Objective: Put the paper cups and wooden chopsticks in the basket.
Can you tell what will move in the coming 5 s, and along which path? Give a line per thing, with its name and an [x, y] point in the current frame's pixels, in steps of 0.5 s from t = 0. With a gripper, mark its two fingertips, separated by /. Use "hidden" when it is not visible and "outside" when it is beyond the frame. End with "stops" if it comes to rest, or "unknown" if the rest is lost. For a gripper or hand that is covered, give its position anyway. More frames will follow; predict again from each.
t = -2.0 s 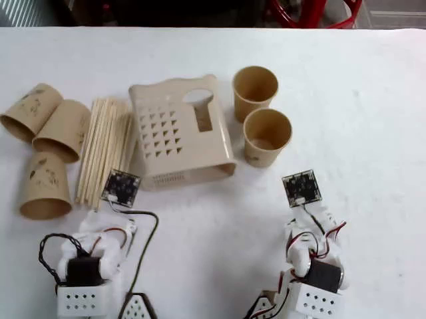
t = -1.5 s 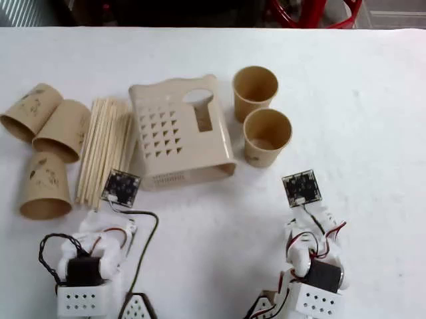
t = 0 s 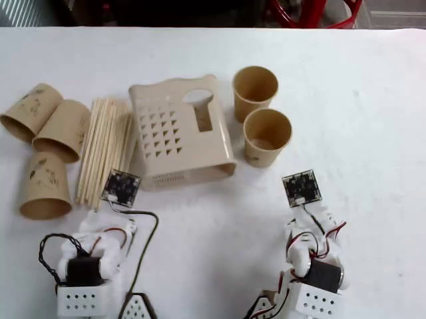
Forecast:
brown paper cup: [266, 137] [266, 137] [266, 137] [266, 137] [266, 137] [266, 137] [266, 137] [267, 137] [268, 137] [283, 138] [312, 136]
right gripper: [295, 217]/[302, 214] [287, 212]/[294, 209] [306, 172]/[322, 167] [240, 100]/[260, 92] [227, 105]/[248, 94] [214, 109]/[236, 97] [202, 113]/[224, 99] [233, 122]/[253, 112] [264, 131]/[281, 125] [294, 134]/[302, 133] [321, 133]/[329, 133]

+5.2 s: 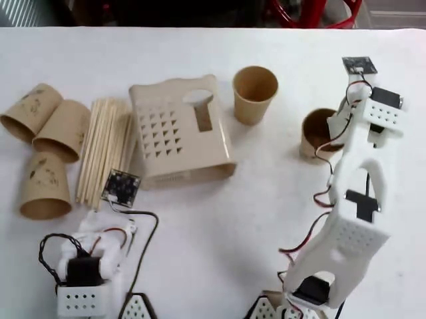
beige plastic basket: [182, 132] [182, 132] [182, 132] [182, 132] [182, 132] [182, 132] [181, 132] [178, 136] [178, 114] [181, 101] [196, 122]
right gripper: [331, 133]/[339, 133] [317, 109]/[334, 108] [281, 94]/[305, 90] [202, 111]/[225, 101] [193, 120]/[216, 110] [200, 121]/[223, 112] [204, 124]/[226, 116] [205, 127]/[221, 121] [215, 107]/[229, 103] [229, 91]/[244, 89] [244, 101]/[259, 100]

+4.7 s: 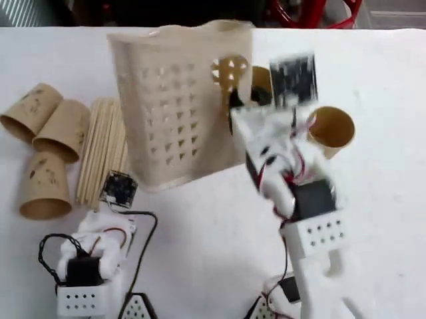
beige plastic basket: [183, 104] [204, 134] [211, 158] [209, 177] [216, 193] [235, 200] [242, 203] [245, 206] [250, 211] [248, 198] [229, 167]
right gripper: [234, 90]/[250, 90] [251, 108]/[265, 107] [251, 132]/[264, 131] [250, 159]/[264, 155] [258, 177]/[278, 169] [272, 184]/[307, 171] [278, 190]/[324, 172] [283, 193]/[333, 174] [289, 187]/[321, 174] [292, 166]/[311, 156] [278, 130]/[292, 116]

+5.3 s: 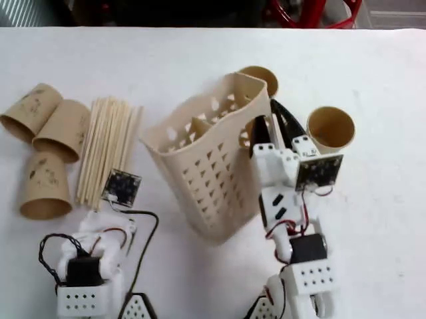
beige plastic basket: [214, 158] [214, 150] [224, 134] [200, 129] [200, 129] [200, 129] [200, 129] [200, 129] [200, 129] [200, 129] [195, 128]
left gripper: [122, 221]/[116, 219] [122, 221]/[116, 219] [122, 221]/[116, 219] [122, 221]/[116, 219] [122, 221]/[116, 219] [117, 218]/[107, 214] [93, 195]/[67, 181] [101, 139]/[76, 121] [159, 105]/[135, 85] [183, 90]/[156, 75] [191, 88]/[165, 77]
right gripper: [260, 116]/[272, 99] [258, 112]/[270, 100] [280, 124]/[301, 125] [292, 132]/[325, 135] [271, 150]/[294, 145] [271, 194]/[292, 187] [271, 212]/[292, 202] stops

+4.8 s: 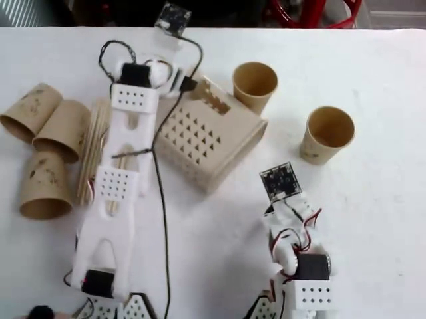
beige plastic basket: [200, 129] [186, 128] [172, 124] [161, 111] [158, 110] [157, 108] [152, 79] [154, 80] [156, 80] [157, 81] [162, 92]
left gripper: [196, 86]/[164, 74] [184, 90]/[166, 81] [170, 88]/[162, 81] [150, 67]/[143, 60] [146, 64]/[140, 58] [151, 68]/[144, 61] [175, 81]/[168, 74] [178, 84]/[171, 78] [181, 88]/[174, 81] [184, 91]/[177, 84] [186, 100]/[179, 94]
right gripper: [268, 211]/[289, 201] [268, 211]/[289, 201] [270, 207]/[290, 198] [262, 181]/[282, 173] [195, 120]/[212, 110] [174, 130]/[188, 122] [202, 136]/[219, 128] [207, 137]/[224, 130] [213, 138]/[228, 131] [218, 140]/[233, 132] [219, 140]/[234, 133]

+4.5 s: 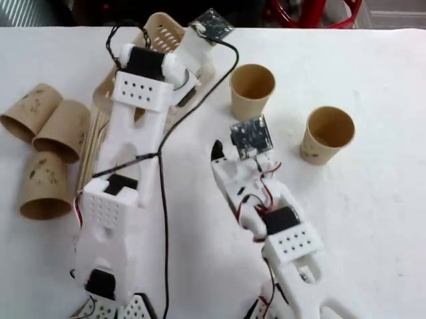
beige plastic basket: [157, 81] [162, 92] [166, 103] [170, 103] [179, 102] [181, 102] [180, 104] [178, 108] [173, 113] [169, 115] [168, 117]
left gripper: [184, 91]/[177, 84] [186, 100]/[179, 94] [189, 109]/[181, 104] [201, 107]/[176, 90] [176, 82]/[149, 69] [179, 72]/[150, 66] [181, 72]/[155, 72] [171, 83]/[156, 84] [163, 91]/[154, 94] [145, 102]/[135, 103] [107, 122]/[93, 119]
right gripper: [218, 140]/[233, 132] [219, 140]/[234, 133] [221, 141]/[235, 135] [221, 142]/[235, 135] [221, 142]/[235, 135] [221, 144]/[235, 137] [222, 146]/[235, 138] [222, 146]/[235, 138] [222, 146]/[235, 138] [220, 142]/[233, 134] [215, 132]/[229, 124]

